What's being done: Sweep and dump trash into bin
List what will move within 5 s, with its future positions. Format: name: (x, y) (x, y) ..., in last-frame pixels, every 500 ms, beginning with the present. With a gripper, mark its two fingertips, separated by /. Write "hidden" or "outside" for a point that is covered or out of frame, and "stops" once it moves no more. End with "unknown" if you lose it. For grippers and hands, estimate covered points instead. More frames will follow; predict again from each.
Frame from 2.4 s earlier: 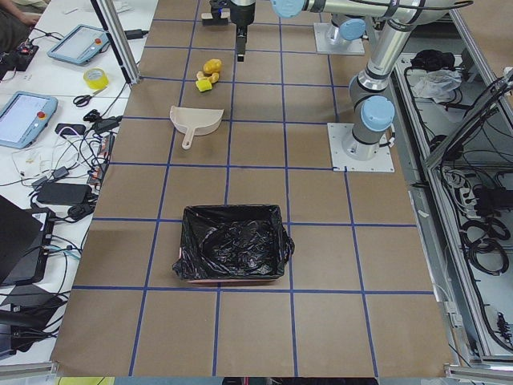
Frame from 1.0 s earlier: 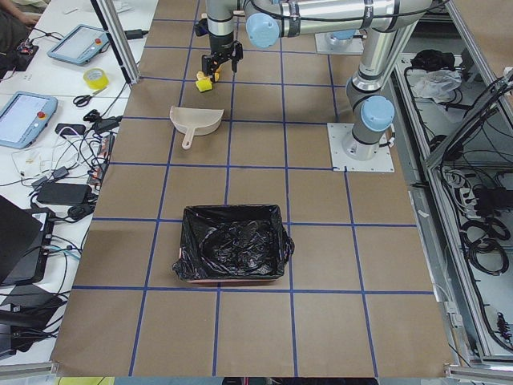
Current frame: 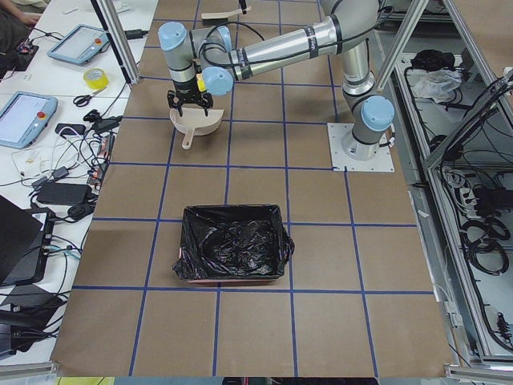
hand brush with black bristles: (218, 17) (218, 17) (218, 17) (218, 17) (216, 17) (214, 17) (212, 23) (213, 33) (218, 45) (223, 56) (224, 63)
robot's left gripper: (183, 116)/(206, 115) (174, 123)/(197, 124) (174, 135)/(196, 135) (176, 144)/(198, 144) (178, 146)/(195, 146) (180, 144)/(195, 144) (183, 144)/(195, 143) (186, 143)/(194, 142) stops
robot's right gripper: (244, 16)/(241, 6) (246, 20)/(243, 11) (247, 18)/(245, 12) (247, 17)/(246, 14) (246, 15)/(245, 12) (244, 17)/(243, 13) (240, 25)/(240, 21) (242, 41)/(244, 37) (246, 54)/(248, 51) (251, 66)/(253, 62) (251, 72)/(253, 68)

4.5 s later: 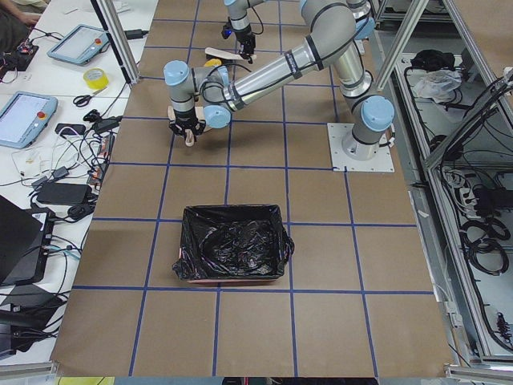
hand brush with black bristles: (223, 56) (224, 62) (221, 70) (218, 77) (217, 84) (215, 90) (217, 92) (219, 95) (218, 80) (212, 45) (208, 16)
orange-yellow toy potato: (212, 66) (212, 67) hidden hidden hidden (203, 102) (203, 106) (203, 110) stops
robot's right gripper: (251, 65)/(253, 62) (251, 72)/(253, 68) (247, 80)/(249, 77) (245, 86)/(246, 82) (247, 91)/(248, 87) (247, 98)/(247, 94) (248, 108)/(248, 104) (251, 113)/(250, 109) (251, 93)/(251, 89) (243, 48)/(243, 45) (240, 18)/(241, 15)

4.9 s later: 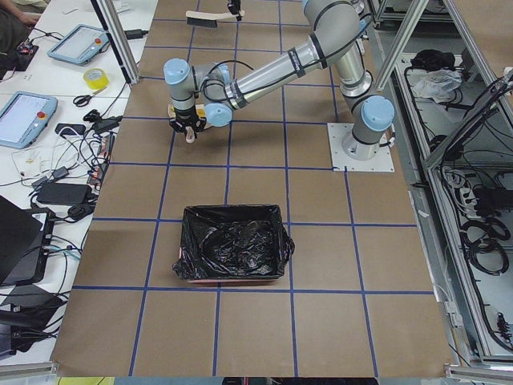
beige dustpan: (194, 118) (193, 118) (200, 129) (211, 147) (223, 171) (234, 204) (245, 237) (243, 248) (238, 252) (232, 256) (218, 251)
hand brush with black bristles: (208, 18) (210, 9) (212, 9) (215, 14) stops
orange-yellow toy potato: (203, 111) (203, 113) (210, 126) (222, 145) (233, 170) (241, 204) (250, 238) (252, 243) (253, 234) (255, 225) (256, 224)
yellow sponge piece: hidden hidden hidden hidden hidden hidden (242, 218) (240, 221) (235, 223) (230, 225) (223, 225)
curved toy croissant: (180, 110) (180, 110) hidden hidden hidden hidden hidden hidden hidden (218, 244) (206, 232)
robot's left gripper: (188, 138)/(195, 138) (188, 138)/(196, 138) (192, 151)/(201, 151) (200, 173)/(210, 173) (212, 203)/(223, 203) (218, 246)/(229, 249) (216, 271)/(227, 276) (200, 280)/(210, 286) (190, 275)/(199, 282) (182, 276)/(190, 284) (166, 260)/(174, 268)
robot's right gripper: (239, 23)/(240, 20) (242, 7)/(242, 4) (240, 11)/(239, 8) (243, 16)/(243, 13) (245, 17)/(245, 14) (245, 17)/(245, 14) (244, 18)/(244, 13) (242, 18)/(242, 8) (237, 4)/outside outside outside

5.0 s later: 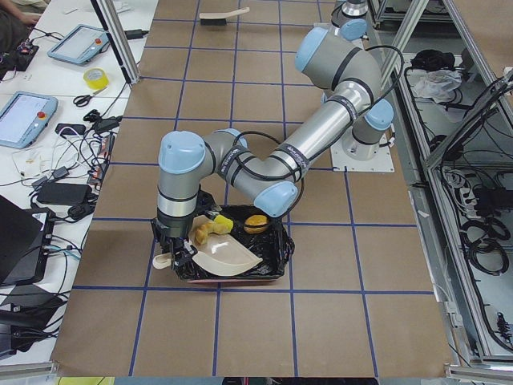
beige dustpan: (217, 250) (222, 248) (225, 241) (225, 224) (216, 190) (202, 147) (190, 110) (193, 114) (195, 114) stops
yellow sponge piece: (223, 225) hidden hidden (225, 249) stops
curved toy croissant: (205, 231) (221, 229) (231, 227) hidden hidden hidden (230, 227) stops
robot's left gripper: (166, 259)/(174, 268) (174, 252)/(181, 260) (181, 241)/(189, 250) (178, 225)/(186, 233) (167, 177)/(176, 183) (163, 140)/(172, 144) (169, 129)/(178, 130) (177, 137)/(185, 136) (177, 133)/(185, 133) (183, 134)/(191, 135) (184, 135)/(192, 135)

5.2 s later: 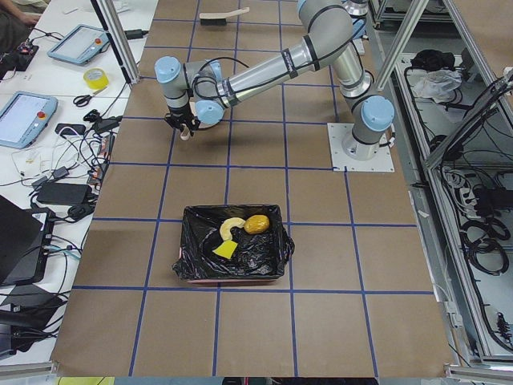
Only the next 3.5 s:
robot's left gripper: (184, 134)/(192, 135) (183, 132)/(195, 133) (183, 119)/(196, 119) (188, 94)/(202, 92) (207, 64)/(220, 59) (233, 55)/(243, 45) (238, 64)/(244, 53) (240, 68)/(244, 52)

